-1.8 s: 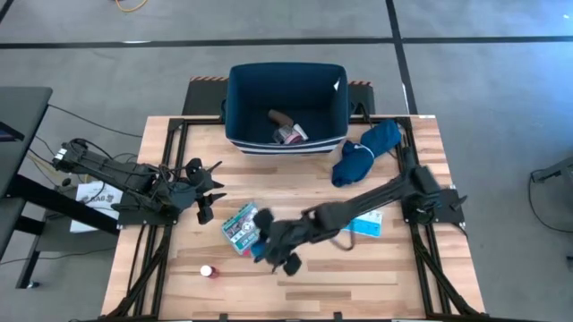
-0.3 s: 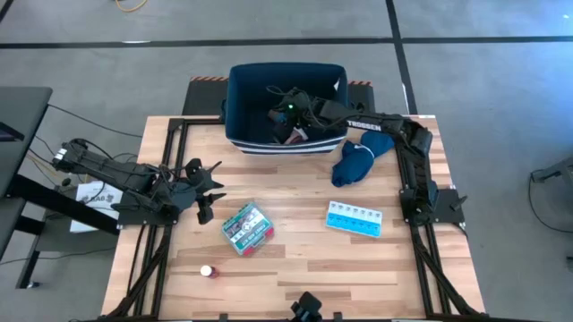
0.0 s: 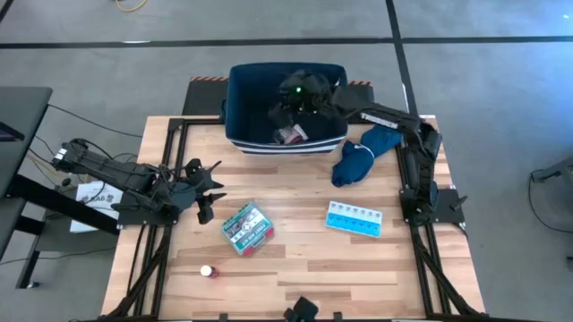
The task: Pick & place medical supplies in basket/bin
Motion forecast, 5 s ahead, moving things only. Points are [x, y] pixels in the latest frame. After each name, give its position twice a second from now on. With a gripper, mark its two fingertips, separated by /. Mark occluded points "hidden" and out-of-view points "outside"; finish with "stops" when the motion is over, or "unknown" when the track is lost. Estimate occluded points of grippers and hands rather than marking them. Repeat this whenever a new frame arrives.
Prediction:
teal first aid kit with red latches: [247, 228] [247, 228] [247, 228] [247, 228] [247, 228] [247, 228] [248, 227] [246, 225] [244, 221] [243, 202] [245, 160]
robot's left gripper: [224, 187]/[226, 193] [231, 201]/[232, 208] [253, 230]/[255, 237] [260, 234]/[263, 241] [261, 234]/[265, 240] [260, 237]/[263, 243] [263, 241]/[267, 247] [260, 240]/[264, 246] [254, 239]/[257, 245] [251, 238]/[251, 238] [248, 205]/[248, 205]
robot's right gripper: [274, 105]/[283, 97] [265, 107]/[273, 95] [258, 134]/[263, 119] [270, 136]/[275, 121] [272, 131]/[277, 117] [273, 127]/[279, 112] [273, 128]/[279, 114] [273, 129]/[279, 114] [272, 131]/[279, 118] [273, 149]/[279, 135] [313, 182]/[318, 167]

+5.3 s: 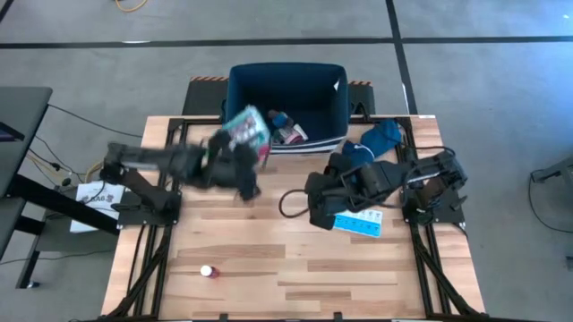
teal first aid kit with red latches: [246, 134] [276, 102] [266, 109] [264, 115] [263, 108] [267, 113] [274, 128] [276, 132] stops
pink tape roll in clear packaging: [291, 135] [291, 135] [291, 135] [291, 135] [291, 135] [298, 134] [311, 133] stops
robot's left gripper: [253, 159]/[253, 159] [282, 117]/[282, 117] [274, 116]/[275, 117] [270, 121]/[273, 126] [267, 108]/[270, 114] [273, 122]/[276, 127] [267, 123]/[270, 128] [262, 126]/[264, 133] [241, 172]/[241, 181] [202, 232]/[202, 241] [206, 266]/[205, 276]
robot's right gripper: [313, 195]/[318, 180] [314, 201]/[321, 187] [314, 205]/[321, 192] [313, 204]/[321, 191] [314, 206]/[321, 192] [313, 207]/[321, 193] [314, 211]/[321, 198] [314, 207]/[321, 193] stops

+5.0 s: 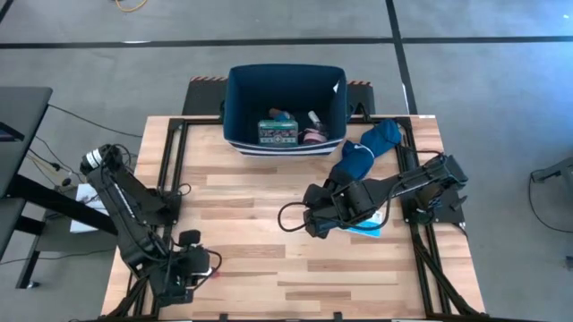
red bottle with white cap: [209, 272] hidden hidden [256, 304] [278, 308] [278, 303] [278, 302] [289, 304] hidden hidden hidden
robot's left gripper: [206, 266]/[205, 276] [206, 263]/[204, 279] [205, 261]/[204, 277] [219, 269]/[215, 286] [224, 263]/[220, 280] stops
robot's right gripper: [313, 205]/[320, 191] [312, 206]/[318, 192] [311, 206]/[318, 192] [311, 206]/[318, 192] [303, 257]/[300, 241] [297, 280]/[292, 265] [272, 297]/[268, 281] [274, 312]/[268, 297] [279, 285]/[273, 272] [304, 302]/[300, 286] [297, 306]/[299, 290]

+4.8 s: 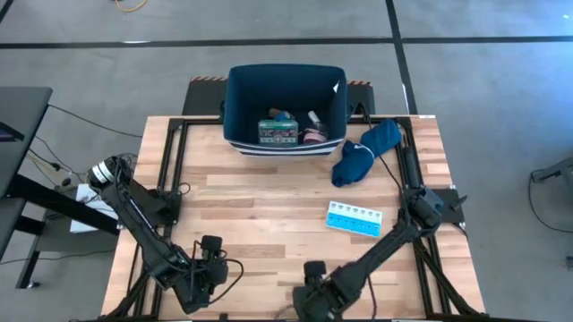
red bottle with white cap: hidden [313, 317] [313, 315] [314, 308] [321, 305] hidden hidden [329, 299] [335, 292] [338, 291] [341, 294]
robot's right gripper: [307, 308]/[305, 292] [295, 302]/[302, 288] [299, 303]/[308, 291] [297, 301]/[306, 289] [299, 302]/[306, 291] [306, 291]/[311, 279] [310, 312]/[310, 295] outside/[310, 306] [322, 311]/[318, 295] [329, 317]/[323, 301] [339, 311]/[332, 297]

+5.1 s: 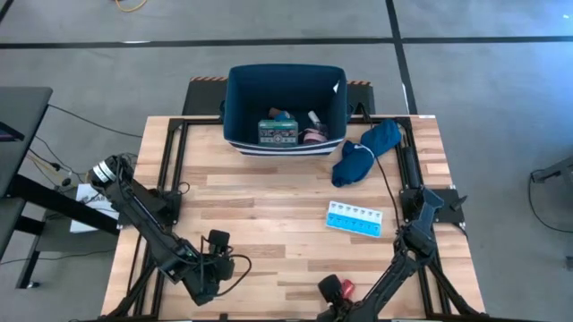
red bottle with white cap: [342, 294] [346, 292] [342, 284] [318, 188] hidden hidden hidden hidden hidden hidden hidden
robot's left gripper: [232, 257]/[227, 274] [232, 259]/[228, 275] [232, 258]/[228, 275] [232, 259]/[228, 275] [238, 251]/[233, 267] [235, 217]/[238, 232] [233, 204]/[239, 217] [234, 199]/[240, 212] [245, 209]/[250, 223] stops
robot's right gripper: [341, 310]/[333, 296] [338, 303]/[330, 291] [330, 292]/[327, 286] [303, 198]/[304, 192] [301, 111]/[307, 106] [294, 111]/[298, 106] [285, 119]/[293, 109] [300, 123]/[307, 110] [333, 185]/[340, 169] [361, 226]/[369, 212] [360, 226]/[368, 215]

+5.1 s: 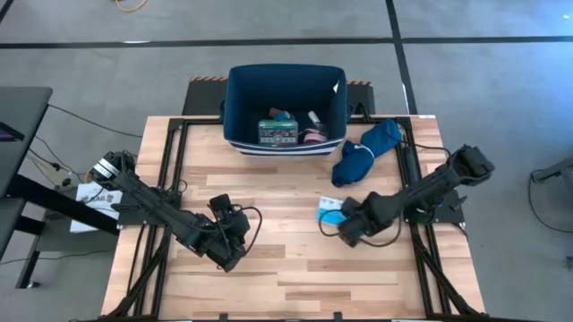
blue and white pill organizer: [344, 215] [328, 210] [312, 205] [305, 203] [301, 201] [297, 198] [296, 197] [296, 197] [294, 201] [291, 207] [288, 213]
robot's left gripper: [242, 212]/[247, 226] [247, 210]/[252, 225] [285, 214]/[289, 227] [306, 210]/[306, 210] [299, 214]/[299, 214] [280, 220]/[280, 220] [261, 219]/[261, 219] [243, 216]/[243, 216] [241, 221]/[241, 221] stops
robot's right gripper: [352, 225]/[361, 214] [304, 211]/[313, 203] [315, 207]/[324, 196] [318, 190]/[328, 181] [322, 191]/[330, 183] [317, 201]/[325, 193] [307, 194]/[313, 187] [307, 191]/[312, 185] [309, 189]/[312, 187] [306, 197]/[308, 195] [300, 205]/[301, 204]

